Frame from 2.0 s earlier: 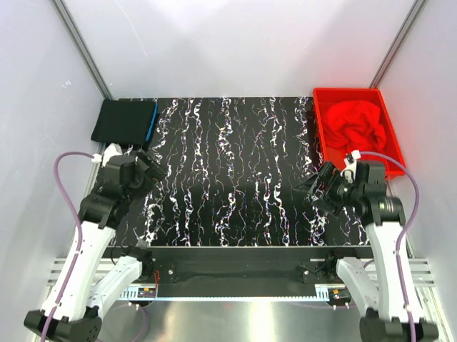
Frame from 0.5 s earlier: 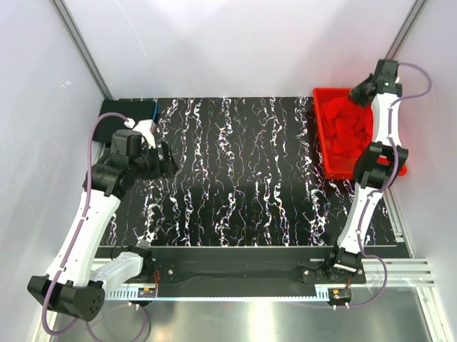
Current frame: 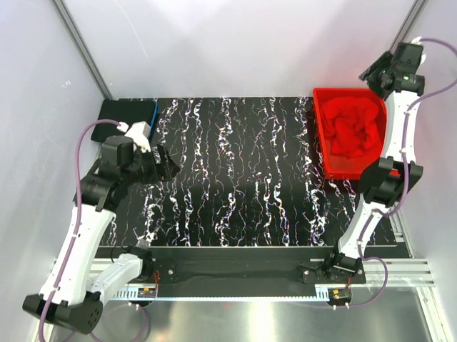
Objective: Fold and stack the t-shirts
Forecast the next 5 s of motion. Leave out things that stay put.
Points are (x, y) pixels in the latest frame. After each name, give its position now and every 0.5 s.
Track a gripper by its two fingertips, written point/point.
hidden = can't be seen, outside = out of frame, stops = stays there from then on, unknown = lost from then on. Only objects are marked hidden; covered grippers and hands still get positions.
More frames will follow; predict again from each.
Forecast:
red t-shirt: (350, 128) (350, 128) (350, 128) (332, 119) (314, 109) (237, 171) (228, 186) (228, 186) (228, 186) (233, 182) (254, 167)
robot's left gripper: (159, 170)/(179, 168) (160, 171)/(180, 169) (157, 167)/(177, 166) (163, 168)/(183, 167) (155, 167)/(176, 166) (152, 165)/(171, 165) (191, 181)/(211, 182) (216, 179)/(236, 178) (233, 181)/(249, 177) (249, 167)/(249, 167) (295, 80)/(295, 80)
robot's right gripper: (361, 78)/(372, 88) (343, 123)/(352, 131) (339, 135)/(340, 136) (353, 103)/(353, 103) (288, 51)/(288, 51) (258, 115)/(269, 123) (258, 196)/(269, 200) (260, 209)/(273, 214) (259, 213)/(269, 218) (262, 214)/(262, 214) (304, 176)/(304, 176)

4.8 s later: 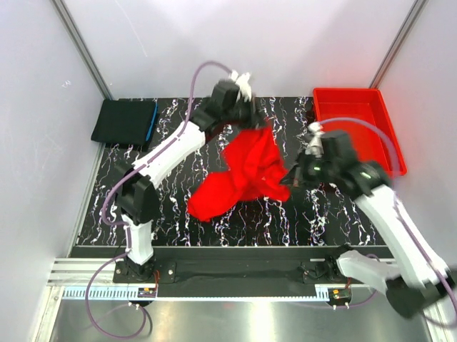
red t-shirt: (243, 173) (276, 156) (256, 177) (233, 197) (232, 194) (225, 188) (219, 185) (214, 182) stops
robot's left gripper: (268, 124)/(268, 124) (283, 71)/(283, 71) (150, 108)/(168, 99) (197, 194)/(213, 194) (204, 211)/(221, 211) (180, 183)/(196, 179) (184, 181)/(205, 178) (173, 208)/(194, 203) (182, 219)/(201, 218) (216, 256)/(229, 265) (224, 258)/(233, 266)
robot's right gripper: (281, 182)/(281, 182) (287, 183)/(287, 183) (200, 195)/(215, 196) (269, 202)/(283, 203) (292, 197)/(310, 201) (291, 203)/(297, 205) (280, 212)/(286, 215) (284, 166)/(295, 168) (292, 194)/(299, 196) (294, 190)/(304, 193) (296, 197)/(307, 200)

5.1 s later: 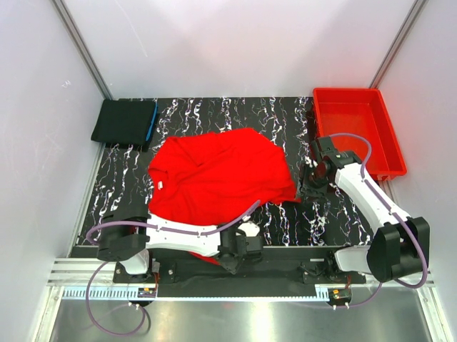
red t-shirt: (214, 182) (214, 181) (215, 179) (222, 174) (224, 179) (223, 181) (222, 182) (221, 182) (222, 182) (223, 174) (207, 141)
robot's left gripper: (221, 259)/(231, 266) (224, 260)/(224, 260) (203, 219)/(203, 219) (181, 185)/(181, 185) (166, 175)/(166, 175) (173, 179)/(173, 179) (180, 180)/(180, 180) (180, 180)/(180, 180) (180, 180)/(180, 180) (176, 160)/(176, 160) (113, 80)/(113, 80)
robot's right gripper: (296, 198)/(307, 201) (294, 200)/(305, 204) (287, 201)/(298, 205) (289, 191)/(289, 191) (267, 185)/(276, 190) (282, 196)/(287, 198) (271, 206)/(280, 213) (271, 207)/(274, 209) (278, 206)/(278, 206) (280, 179)/(280, 179) (314, 85)/(314, 85)

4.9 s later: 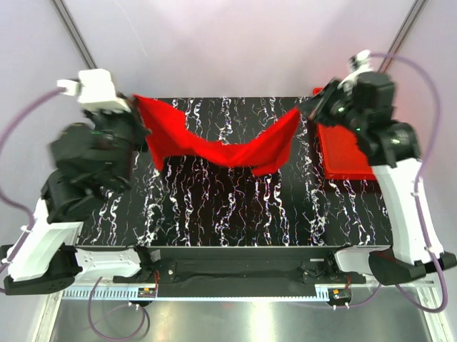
red t-shirt: (216, 144) (168, 129) (204, 176) (236, 171) (212, 96) (195, 145) (218, 191) (239, 200) (248, 192) (257, 184) (260, 188)
robot's left gripper: (134, 97)/(134, 97) outside (73, 41)/(73, 41) (188, 81)/(188, 81) (131, 12)/(131, 12) outside (102, 12)/(102, 12) (198, 117)/(198, 117) (196, 94)/(196, 94) (200, 102)/(200, 102) (213, 140)/(213, 140)
robot's right gripper: (299, 105)/(299, 105) (352, 66)/(352, 66) (359, 110)/(359, 110) (301, 109)/(301, 109) (325, 69)/(325, 69) (383, 99)/(383, 99) (328, 92)/(328, 92) (304, 120)/(304, 120) (303, 105)/(303, 105) (311, 101)/(311, 101) (314, 114)/(314, 114)

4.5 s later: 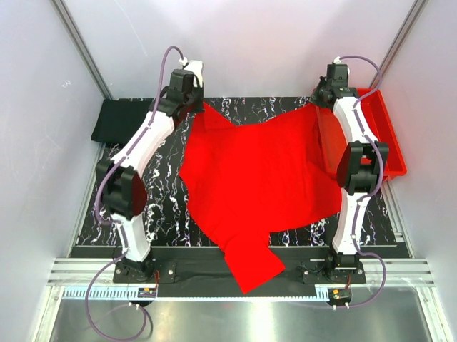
red t-shirt: (257, 184) (260, 188) (262, 192) (264, 195) (263, 195) (262, 195) (250, 193) (238, 189) (233, 186) (230, 182) (228, 178)
robot's left gripper: (201, 104)/(201, 104) (214, 142)/(214, 142) (217, 159)/(217, 159) (210, 165)/(210, 165) (214, 191)/(214, 191) (200, 196)/(200, 196) (173, 184)/(173, 184) (167, 168)/(167, 168) (167, 141)/(167, 141) (162, 108)/(162, 108) (157, 88)/(157, 88)
robot's right gripper: (311, 102)/(311, 102) (314, 115)/(314, 115) (315, 114)/(315, 114) (315, 119)/(315, 119) (312, 130)/(312, 130) (312, 133)/(312, 133) (297, 132)/(297, 132) (297, 123)/(297, 123) (298, 110)/(298, 110) (298, 107)/(298, 107) (306, 108)/(306, 108)

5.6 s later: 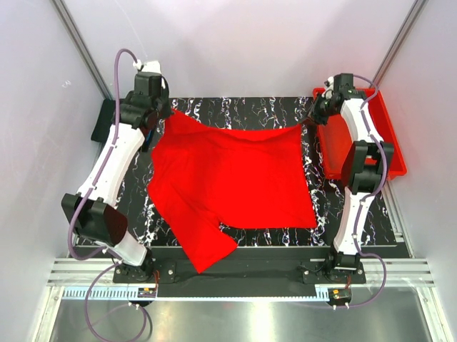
red t-shirt: (228, 182) (227, 193) (227, 194) (227, 194) (227, 194) (227, 194) (227, 194) (227, 194) (226, 193) (225, 193) (222, 187)
robot's left gripper: (165, 108)/(165, 108) (159, 150)/(159, 150) (159, 174)/(159, 174) (160, 184)/(160, 184) (159, 195)/(159, 195) (142, 166)/(162, 157) (148, 143)/(158, 138) (153, 147)/(162, 142) (155, 150)/(163, 146) (158, 149)/(158, 149) (147, 135)/(156, 131)
robot's right gripper: (300, 123)/(300, 123) (305, 145)/(305, 145) (306, 158)/(306, 158) (306, 163)/(306, 163) (306, 163)/(306, 163) (301, 149)/(311, 155) (297, 126)/(307, 131) (298, 131)/(308, 136) (290, 139)/(301, 144) (295, 146)/(297, 146) (297, 137)/(298, 137)

